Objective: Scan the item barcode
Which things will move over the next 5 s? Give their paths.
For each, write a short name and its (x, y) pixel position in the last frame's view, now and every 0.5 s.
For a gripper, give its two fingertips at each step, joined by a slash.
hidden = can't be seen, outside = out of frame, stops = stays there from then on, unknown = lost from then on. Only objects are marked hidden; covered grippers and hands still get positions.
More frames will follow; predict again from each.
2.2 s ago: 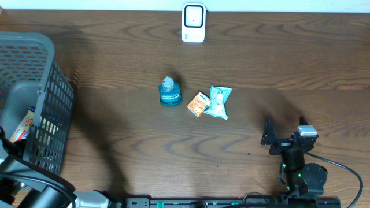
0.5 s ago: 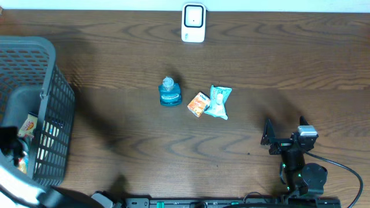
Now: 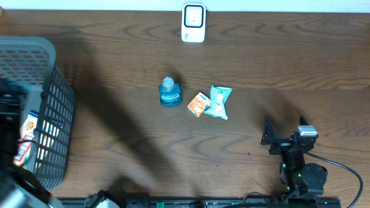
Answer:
small dark green box with white ring: (16, 88) (96, 100) (142, 113) (173, 121) (195, 127) stops
robot's left gripper: (2, 103)/(4, 82) (86, 97)/(96, 85) (145, 120)/(161, 110) (183, 126)/(197, 116) (182, 127)/(204, 112) (153, 107)/(179, 89) (32, 91)/(49, 56) outside (11, 146)/outside (17, 154)/(2, 131) (31, 164)/(18, 144)

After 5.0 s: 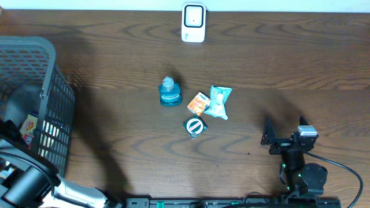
yellow and white snack bag: (27, 146) (25, 151) (29, 107) (34, 64) (101, 87) (145, 107) (157, 112) (157, 119) stops
robot's left gripper: (30, 164)/(17, 143) (27, 158)/(24, 153) outside (17, 73)/(17, 71) (102, 92)/(103, 91) (135, 99)/(136, 98) (152, 105)/(153, 104) (150, 118)/(158, 113) (135, 102)/(146, 93) (84, 60)/(100, 46) (19, 23)/(67, 8)

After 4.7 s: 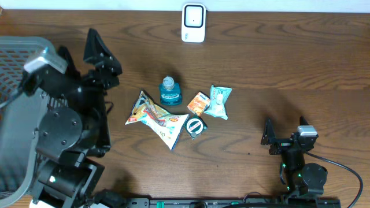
robot's left gripper: (63, 46)/(92, 31) outside/(37, 14) outside/(14, 57) outside outside outside outside outside outside outside outside
robot's right gripper: (268, 117)/(299, 117) (268, 117)/(299, 117) (267, 116)/(297, 114) (267, 125)/(296, 107) (240, 90)/(262, 81) (200, 111)/(220, 103) (185, 124)/(208, 113) (185, 130)/(207, 117) (186, 133)/(206, 118) (188, 130)/(201, 121) (191, 127)/(204, 125)

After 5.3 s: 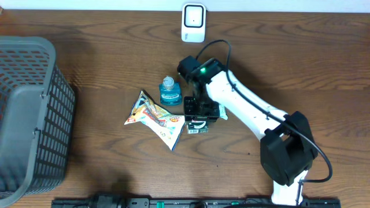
small dark green box with white ring: (198, 124) (200, 130) (202, 128) (209, 124) (216, 119) (214, 107) (210, 78) (206, 46) (200, 9) (195, 10) (217, 9)
robot's left gripper: outside outside outside outside/(26, 141) (68, 120)/(98, 110) (85, 127)/(113, 117) (93, 155)/(120, 146) stops
robot's right gripper: (189, 123)/(203, 124) (191, 128)/(205, 132) (191, 128)/(205, 132) (202, 120)/(215, 125) (205, 117)/(218, 122) (205, 112)/(218, 117) (204, 90)/(216, 92) (202, 38)/(215, 39) (192, 11)/(205, 8) (190, 7)/(201, 4) (200, 15)/(212, 13)

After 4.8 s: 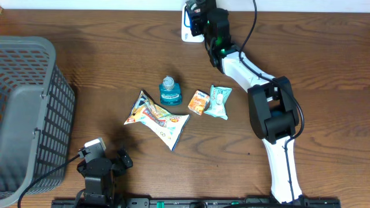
small dark green box with white ring: (194, 7) (252, 12) (349, 43) (362, 82) (364, 88) stops
robot's right gripper: (190, 9)/(202, 6) (253, 4)/(267, 3) (352, 44)/(366, 49) (366, 72)/outside (358, 32)/outside (251, 21)/(275, 12) (187, 53)/(206, 36) (180, 49)/(199, 74) (169, 61)/(184, 89) (159, 73)/(175, 97) (164, 86)/(174, 100)

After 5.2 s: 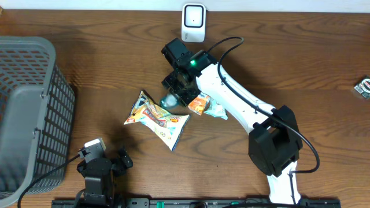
yellow and white snack bag: (158, 120) (158, 122) (158, 122) (158, 122) (158, 123) (157, 123) (156, 125) (154, 131) stops
blue mouthwash bottle: (171, 99) (165, 97) (165, 97) (165, 97) (164, 97) (165, 94) (161, 94) (150, 100) (147, 102) stops
small orange tissue pack: (199, 102) (199, 102) (198, 102) (198, 102) (198, 102) hidden hidden (200, 95) (200, 95) hidden hidden
robot's right gripper: (169, 89)/(180, 102) (172, 90)/(181, 98) (164, 91)/(190, 99) (166, 107)/(186, 90) (165, 109)/(180, 90) (173, 104)/(185, 89) (174, 108)/(183, 97) (162, 121)/(171, 112) (163, 115)/(178, 104) (160, 118)/(170, 108) (166, 116)/(169, 113)

